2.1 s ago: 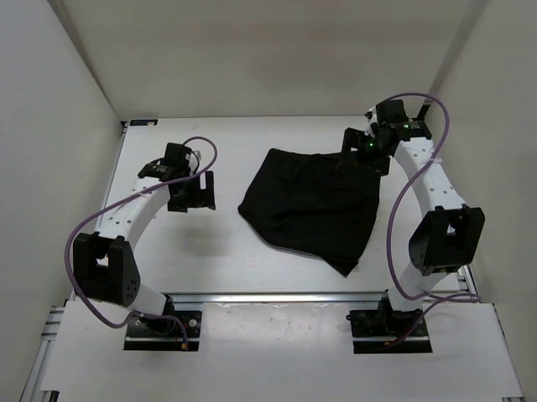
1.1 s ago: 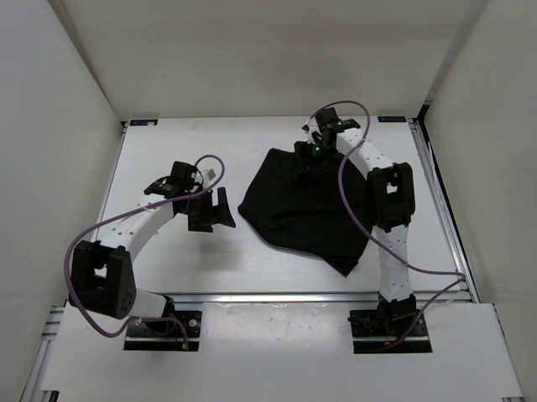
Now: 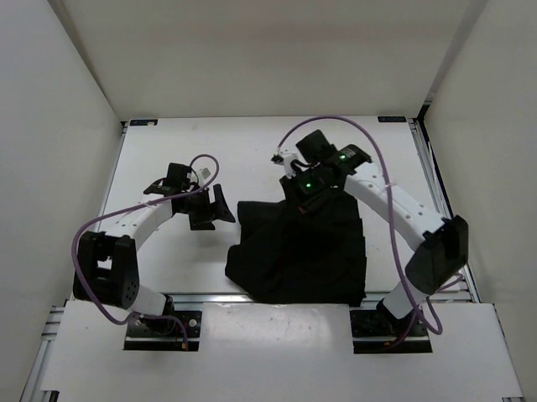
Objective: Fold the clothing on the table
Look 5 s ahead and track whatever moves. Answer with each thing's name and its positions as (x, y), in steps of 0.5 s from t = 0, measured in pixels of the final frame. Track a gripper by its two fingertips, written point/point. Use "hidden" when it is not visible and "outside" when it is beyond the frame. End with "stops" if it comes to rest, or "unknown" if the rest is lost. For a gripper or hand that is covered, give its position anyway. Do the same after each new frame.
robot's left gripper: (215, 227)/(234, 220) (221, 225)/(238, 219) (230, 210)/(241, 207) (233, 217)/(244, 213) (231, 224)/(240, 219) (234, 218)/(240, 215) (237, 225)/(243, 223) (237, 216)/(244, 213) (240, 218)/(246, 216) (245, 204)/(245, 204) (252, 201)/(252, 201)
robot's right gripper: (287, 217)/(287, 217) (293, 191)/(302, 188) (283, 185)/(292, 182) (285, 185)/(294, 182) (284, 186)/(293, 183) (282, 188)/(290, 185) (281, 188)/(289, 185) (280, 190)/(288, 187) (280, 190)/(288, 187) (280, 191)/(289, 188) (282, 180)/(290, 178)

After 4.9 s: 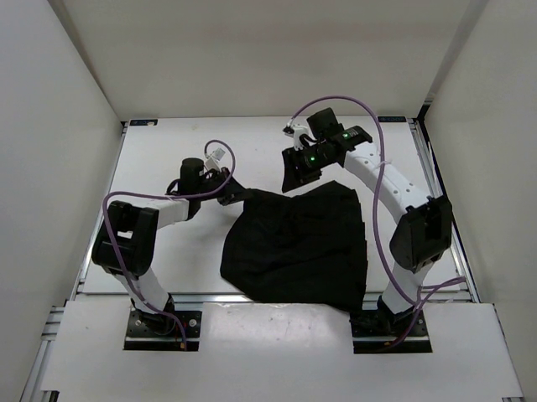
black pleated skirt: (300, 246) (300, 246) (300, 246) (300, 246) (300, 246) (300, 246) (300, 246) (300, 246) (301, 235) (289, 155) (293, 219)
robot's left gripper: (254, 195)/(254, 195) (243, 210)/(243, 210) (248, 200)/(248, 200) (246, 205)/(246, 205) (249, 200)/(249, 200) (248, 201)/(248, 201) (247, 200)/(247, 200) (248, 198)/(248, 198) (210, 184)/(221, 169) (222, 208)/(234, 194) (214, 210)/(226, 196)
robot's right gripper: (283, 190)/(292, 187) (277, 182)/(284, 180) (271, 197)/(278, 194) (268, 181)/(275, 176) (251, 191)/(256, 187) (253, 194)/(257, 190) (253, 195)/(257, 191) (255, 196)/(255, 196) (270, 172)/(270, 172) (285, 102)/(285, 102) (285, 253)/(285, 253)

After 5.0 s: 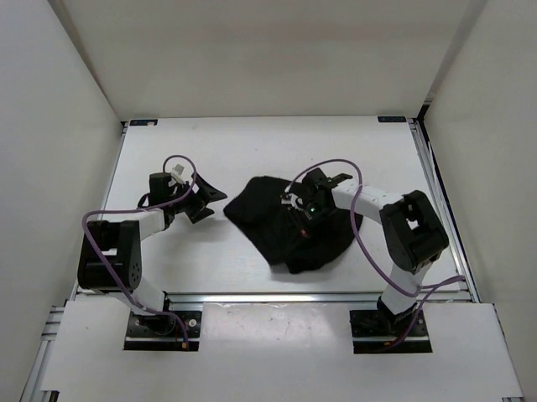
black pleated skirt: (294, 223) (297, 226) (301, 228) (304, 231) (304, 223) (304, 214) (314, 211) (315, 210) (318, 209) (313, 208) (298, 215)
robot's left gripper: (214, 210)/(226, 196) (217, 214)/(230, 201) (220, 230)/(231, 222) (229, 235)/(229, 235) (217, 216)/(217, 216) (210, 215)/(221, 204) (224, 215)/(238, 214) (212, 204)/(226, 202) (238, 226)/(246, 221) (240, 211)/(240, 211) (216, 163)/(216, 163)
robot's right gripper: (285, 253)/(285, 253) (298, 256)/(298, 256) (300, 251)/(300, 251) (304, 245)/(304, 245) (322, 211)/(322, 211) (320, 208)/(320, 208) (336, 197)/(336, 197) (335, 197)/(335, 197) (338, 195)/(338, 195) (329, 197)/(329, 197) (336, 175)/(336, 175)

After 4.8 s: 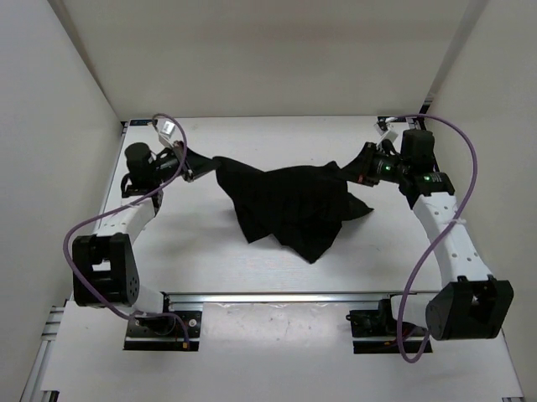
black pleated skirt: (292, 203) (304, 227) (307, 159) (297, 123) (296, 166) (307, 208) (311, 224) stops
robot's left gripper: (221, 163)/(221, 163) (225, 205)/(225, 205) (233, 158)/(233, 158) (218, 108)/(218, 108) (233, 222)/(233, 222) (233, 221)/(233, 221) (233, 215)/(238, 200) (224, 218)/(235, 214) (244, 205)/(248, 206) (247, 215)/(248, 214) (248, 214)/(254, 212)
robot's right gripper: (335, 174)/(335, 174) (329, 211)/(329, 211) (338, 162)/(338, 162) (347, 119)/(347, 119) (332, 229)/(332, 229) (336, 245)/(336, 245) (345, 249)/(345, 249) (351, 242)/(351, 242) (350, 230)/(350, 230) stops

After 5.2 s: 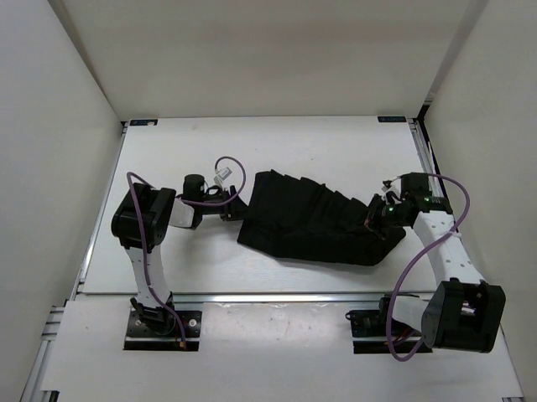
black pleated skirt: (314, 223) (314, 223) (315, 223) (313, 217) (307, 200) (296, 201) (283, 213) (292, 213) (293, 135) (288, 200) (285, 230)
robot's left gripper: (251, 216)/(257, 214) (255, 217)/(256, 217) (257, 220)/(259, 219) (261, 225)/(261, 225) (239, 176)/(239, 176) (225, 136)/(225, 136) (228, 190)/(228, 190) (237, 166)/(237, 166) (225, 99)/(225, 99) (234, 201)/(234, 201) (231, 202)/(231, 202)
robot's right gripper: (348, 231)/(348, 231) (348, 232)/(348, 232) (347, 233)/(347, 233) (347, 234)/(347, 234) (350, 215)/(350, 215) (353, 140)/(353, 140) (335, 197)/(335, 197) (348, 171)/(348, 171) (363, 109)/(363, 109) (341, 216)/(341, 216) (346, 222)/(346, 222)

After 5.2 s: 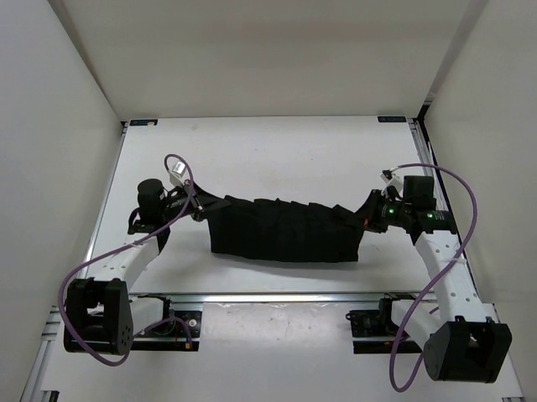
black pleated skirt: (285, 230) (286, 231) (289, 223) (293, 222) (294, 222) (294, 222) (294, 222) (292, 221) (296, 220) (302, 220) (301, 220)
robot's left gripper: (229, 202)/(229, 202) (226, 209)/(226, 209) (228, 203)/(228, 203) (205, 181)/(221, 166) (242, 205)/(249, 197) (243, 215)/(243, 215) (236, 217)/(236, 217) (235, 218)/(235, 218) (240, 218)/(240, 218) (258, 218)/(258, 218) (248, 217)/(248, 217)
robot's right gripper: (346, 222)/(346, 222) (345, 212)/(345, 212) (341, 195)/(341, 195) (358, 185)/(372, 192) (354, 227)/(368, 238) (353, 225)/(367, 236) (350, 225)/(366, 238) (349, 221)/(354, 226) (351, 218)/(351, 218) (363, 227)/(363, 227) (361, 229)/(361, 229)

